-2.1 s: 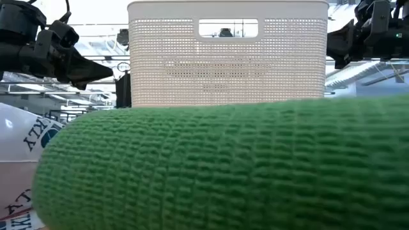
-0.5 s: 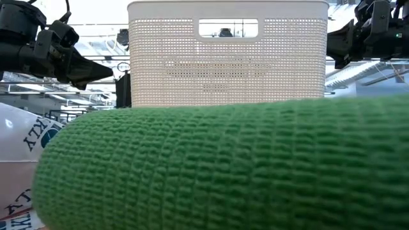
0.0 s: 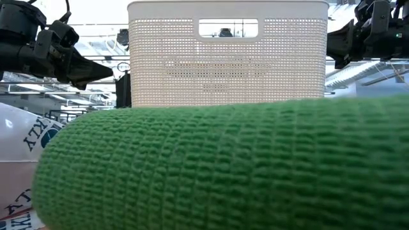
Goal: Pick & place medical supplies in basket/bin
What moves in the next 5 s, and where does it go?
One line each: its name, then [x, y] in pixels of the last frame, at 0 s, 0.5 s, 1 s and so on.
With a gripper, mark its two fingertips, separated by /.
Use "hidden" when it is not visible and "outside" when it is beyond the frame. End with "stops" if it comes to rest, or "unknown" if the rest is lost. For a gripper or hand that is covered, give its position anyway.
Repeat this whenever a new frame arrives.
robot's left gripper: [113, 73]/[111, 71] [113, 73]/[111, 71] [113, 73]/[111, 71] [114, 64]/[113, 63] [115, 68]/[116, 67] stops
robot's right gripper: [307, 52]/[307, 52] [307, 53]/[307, 53] [307, 52]/[307, 52] [308, 46]/[308, 46] outside outside outside outside/[310, 2] outside [346, 63]/[348, 74] [361, 108]/[367, 117]

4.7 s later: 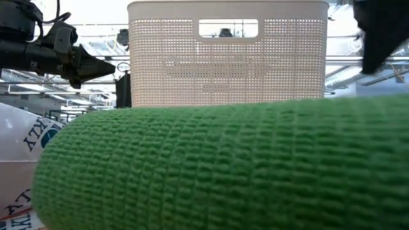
robot's right gripper: [358, 84]/[359, 98] [348, 103]/[360, 118] [343, 157]/[363, 163] [398, 225]/[390, 204] outside outside outside [218, 106]/[214, 103] [222, 149]/[216, 145] [224, 138]/[216, 129] [237, 35]/[238, 33]

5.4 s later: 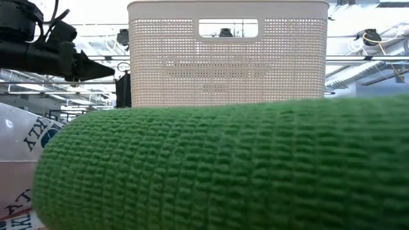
robot's left gripper: [115, 72]/[115, 72] [114, 74]/[115, 73] [123, 14]/[123, 14] [111, 4]/[111, 4] [119, 66]/[114, 49] [124, 115]/[124, 72] [143, 144]/[139, 111] [146, 176]/[134, 190] [130, 160]/[118, 165] outside outside
robot's right gripper: outside [298, 23]/[298, 23] [306, 23]/[306, 23] [306, 28]/[306, 28] [306, 29]/[306, 29] [306, 28]/[306, 28] [305, 29]/[305, 29] [303, 35]/[303, 35] stops

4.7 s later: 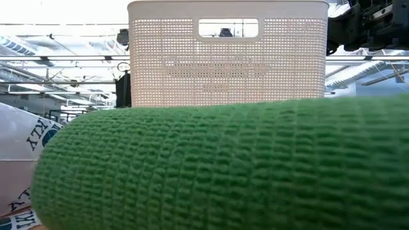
robot's left gripper: outside outside [100, 25]/[99, 19] outside [230, 75]/[232, 74] [236, 112]/[238, 112] [232, 136]/[233, 136] [230, 148]/[232, 148] [225, 136]/[228, 138] [222, 49]/[219, 46] [152, 17]/[152, 16]

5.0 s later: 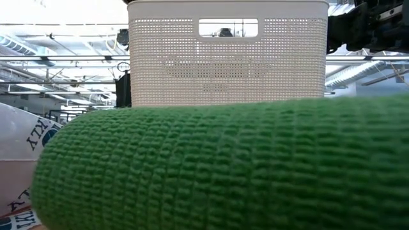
green bandage roll: [233, 166] [233, 166] [233, 166] [233, 166] [233, 166] [233, 166] [233, 166] [233, 166] [233, 166] [221, 164] [212, 162]
robot's left gripper: [152, 17]/[152, 16] [123, 19]/[123, 18] [116, 49]/[116, 49] [116, 64]/[115, 63] [116, 64]/[115, 64] [116, 62]/[116, 62] [116, 60]/[115, 59] stops
robot's right gripper: [307, 31]/[307, 31] [307, 31]/[307, 31] [307, 31]/[307, 31] [306, 18]/[306, 18] outside outside outside [159, 54]/[168, 75] [164, 82]/[175, 107] [162, 183]/[178, 181] [161, 130]/[165, 135]

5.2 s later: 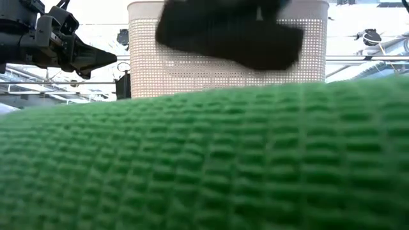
robot's left gripper: [117, 59]/[116, 57] [117, 60]/[116, 58] [116, 64]/[115, 63] [116, 66]/[115, 65] [117, 67]/[116, 66] stops
robot's right gripper: [166, 36]/[167, 47] outside outside outside outside outside [219, 35]/[220, 37] [203, 88]/[203, 88] [198, 112]/[196, 110] [196, 142]/[194, 140] [197, 147]/[194, 145]

